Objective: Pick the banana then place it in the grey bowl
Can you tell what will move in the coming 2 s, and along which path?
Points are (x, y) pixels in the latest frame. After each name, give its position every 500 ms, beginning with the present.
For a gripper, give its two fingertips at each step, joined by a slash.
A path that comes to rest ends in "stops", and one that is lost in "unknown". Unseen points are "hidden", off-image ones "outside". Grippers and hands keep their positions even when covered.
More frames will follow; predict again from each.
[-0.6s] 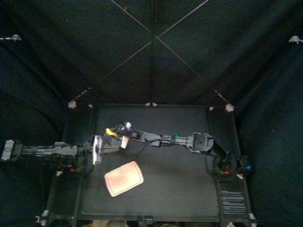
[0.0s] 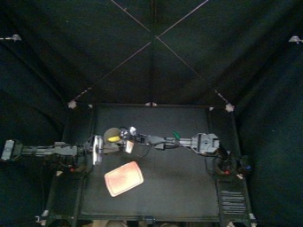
robot's right gripper: (115, 147)/(117, 137) (134, 151)/(137, 141) (152, 165)/(152, 154) (164, 161)/(164, 150) (166, 161)/(165, 150)

